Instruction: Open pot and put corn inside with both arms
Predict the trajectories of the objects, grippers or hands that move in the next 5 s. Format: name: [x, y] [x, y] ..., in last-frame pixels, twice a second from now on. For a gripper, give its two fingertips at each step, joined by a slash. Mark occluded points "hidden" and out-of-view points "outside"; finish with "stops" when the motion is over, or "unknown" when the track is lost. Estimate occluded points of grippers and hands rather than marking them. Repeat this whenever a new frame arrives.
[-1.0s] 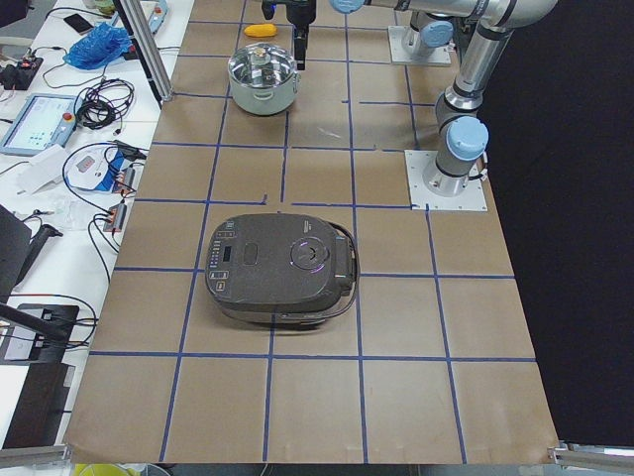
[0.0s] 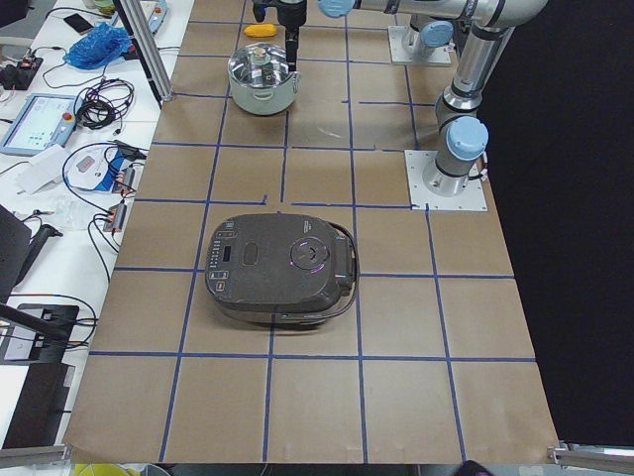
glass pot lid: [262, 64] [262, 64] [262, 64] [262, 64] [258, 70] [249, 85] [240, 101] [234, 118] [236, 141] [239, 164] [241, 176]
left gripper: [291, 71]/[291, 62] [264, 58]/[264, 50] [261, 59]/[261, 51] [261, 62]/[261, 54] [257, 69]/[257, 62] [247, 83]/[247, 76] [237, 97]/[237, 91] [230, 113]/[230, 107] [233, 135]/[233, 129] [235, 157]/[235, 151] [246, 148]/[247, 141]

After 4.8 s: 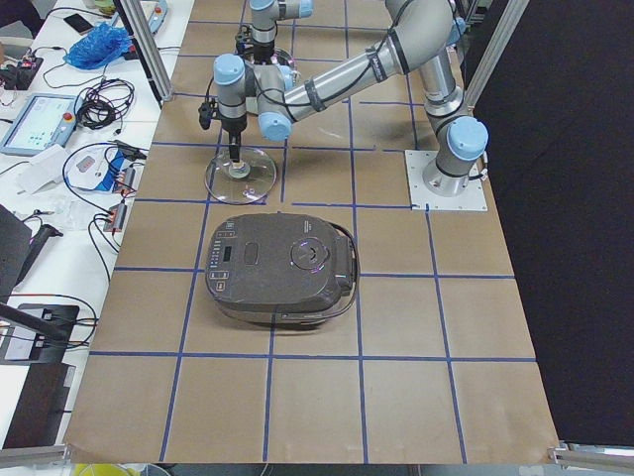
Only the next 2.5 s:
left gripper: [236, 169]/[236, 163] [257, 126]/[259, 118] [279, 83]/[282, 73] [287, 69]/[290, 60] stops

